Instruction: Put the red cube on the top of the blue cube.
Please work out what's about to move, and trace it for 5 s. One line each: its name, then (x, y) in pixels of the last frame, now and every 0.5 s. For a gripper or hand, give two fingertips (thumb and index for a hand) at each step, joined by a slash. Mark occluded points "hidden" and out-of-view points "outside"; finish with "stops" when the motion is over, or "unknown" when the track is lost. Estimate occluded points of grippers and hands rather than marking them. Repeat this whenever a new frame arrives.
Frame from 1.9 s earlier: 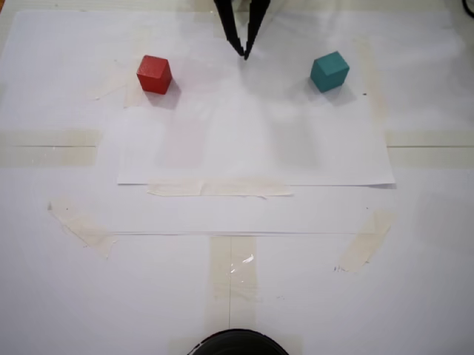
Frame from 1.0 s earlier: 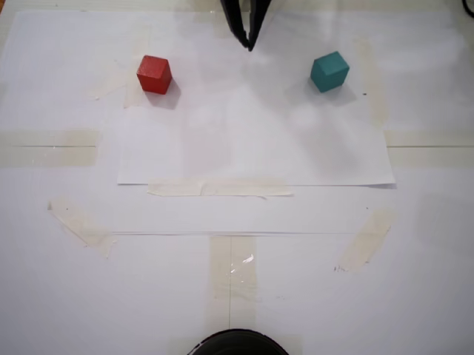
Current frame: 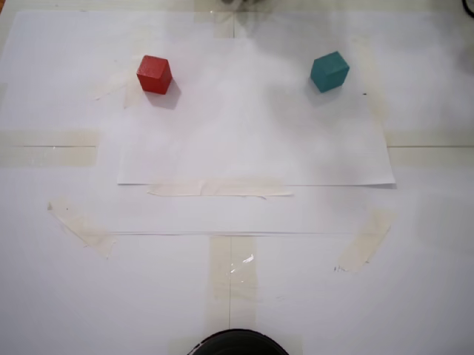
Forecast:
black robot gripper: outside outside outside (130, 4)/(155, 8) (125, 17)/(160, 23) (124, 36)/(170, 45) (118, 50)/(173, 64) (123, 64)/(174, 78) (123, 67)/(173, 81) (126, 70)/(175, 83) (132, 75)/(174, 86)
human hand on the right: outside outside outside outside outside outside (473, 0)/(459, 7) (470, 12)/(445, 27) (462, 15)/(435, 31) (463, 22)/(436, 39) (466, 25)/(440, 42)

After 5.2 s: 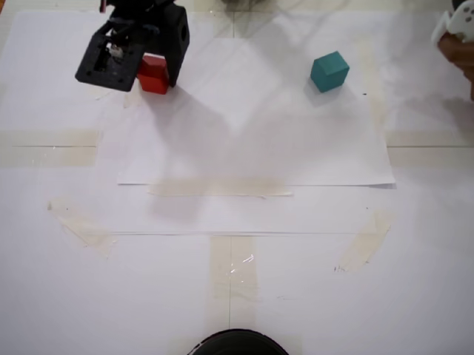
red cube: (154, 75) (164, 64) (188, 31) (230, 8) (287, 5) (319, 1) (343, 7) (344, 30) (338, 47) (337, 53) (336, 53)
black robot gripper: (136, 77)/(173, 87) (151, 70)/(180, 75) (173, 38)/(204, 41) (212, 15)/(247, 14) (266, 12)/(301, 3) (299, 4)/(334, 0) (322, 15)/(357, 4) (324, 43)/(359, 27) (317, 62)/(354, 43) (311, 70)/(353, 49) (304, 69)/(357, 52)
human hand on the right: (468, 24)/(442, 41) (473, 9)/(455, 26) outside outside outside outside outside outside outside outside outside

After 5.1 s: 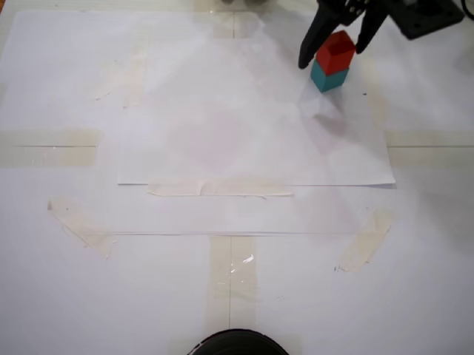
red cube: (335, 53) (335, 53) (335, 53) (339, 52) (357, 50) (377, 58) (369, 60) (369, 61) (344, 71) (318, 82) (318, 82)
teal-blue cube: (330, 72) (330, 72) (330, 72) (329, 72) (329, 72) (332, 70) hidden (136, 61) (136, 61) (136, 61) (147, 68)
black robot gripper: (302, 68)/(358, 53) (302, 27)/(370, 13) outside outside outside (245, 26)/(250, 30) (247, 28)/(251, 33) (247, 28)/(251, 33) (247, 31)/(252, 35) stops
human hand on the left: outside outside outside (356, 7)/(333, 15) (367, 40)/(338, 62) (388, 26)/(362, 59) outside outside outside outside (139, 46)/(134, 67)

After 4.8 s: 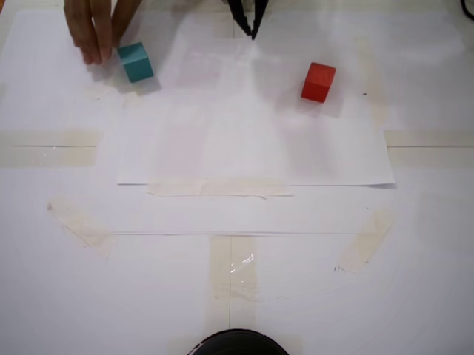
teal-blue cube: (136, 62) (164, 78) stops
black robot gripper: (249, 35)/(253, 39) (248, 34)/(253, 38) (247, 38)/(251, 42) outside outside outside (354, 33)/(359, 36) (340, 44)/(355, 47) (317, 62)/(348, 64) (294, 81)/(341, 81) (289, 85)/(333, 89)
human hand on the left: (116, 44)/(106, 58) (175, 49)/(176, 80) outside outside outside outside outside outside outside outside outside

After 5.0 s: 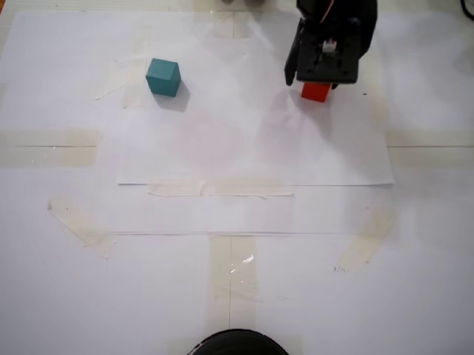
red cube: (318, 82) (319, 82) (313, 76) (292, 60) (255, 45) (208, 41) (176, 38) (156, 40) (156, 53) (157, 55) (158, 59)
black robot gripper: (289, 85)/(333, 89) (301, 90)/(334, 92) (297, 85)/(326, 87) (275, 67)/(306, 70) (239, 54)/(271, 55) (192, 51)/(226, 51) (160, 48)/(194, 51) (141, 50)/(176, 54) (140, 61)/(173, 67) (141, 63)/(173, 70) (142, 66)/(174, 72)

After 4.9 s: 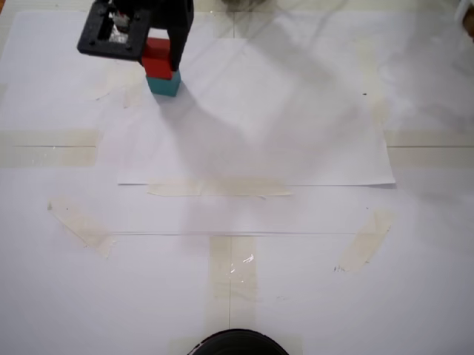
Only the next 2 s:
black robot gripper: (143, 66)/(175, 71) (139, 67)/(172, 74) (124, 58)/(176, 72) (132, 57)/(190, 71) (115, 39)/(183, 58)

